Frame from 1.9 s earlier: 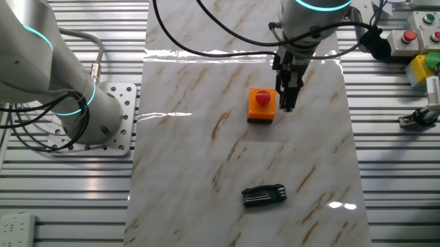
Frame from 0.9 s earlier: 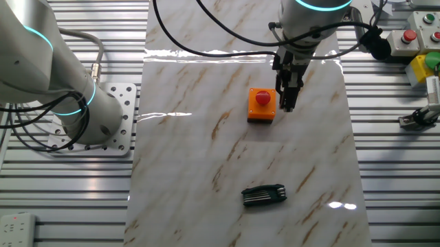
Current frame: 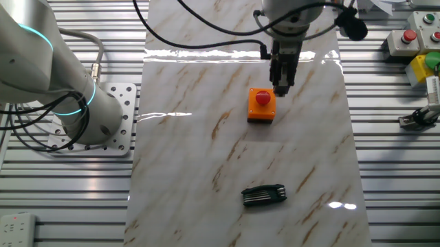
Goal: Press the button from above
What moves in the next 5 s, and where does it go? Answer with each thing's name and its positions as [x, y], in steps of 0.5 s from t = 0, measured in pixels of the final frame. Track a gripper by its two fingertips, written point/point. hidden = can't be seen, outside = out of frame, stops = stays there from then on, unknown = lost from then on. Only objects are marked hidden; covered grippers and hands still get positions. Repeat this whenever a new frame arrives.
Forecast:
gripper: [279, 78]/[280, 94] [280, 86]/[280, 86] [280, 85]/[280, 85] [279, 85]/[279, 85] [279, 82]/[279, 82] [273, 83]/[273, 83] [272, 88]/[272, 88] [271, 91]/[271, 91] [271, 92]/[271, 92] [271, 95]/[271, 95] [271, 96]/[271, 96]

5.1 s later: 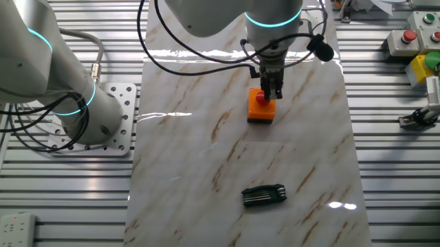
gripper: [271, 96]/[271, 96] [270, 95]/[270, 95] [273, 97]/[273, 97] [270, 92]/[270, 92] [271, 90]/[271, 90] [271, 91]/[271, 91] [270, 92]/[270, 92] [271, 92]/[271, 92] [275, 86]/[275, 86] [285, 89]/[285, 89] [296, 90]/[296, 90]

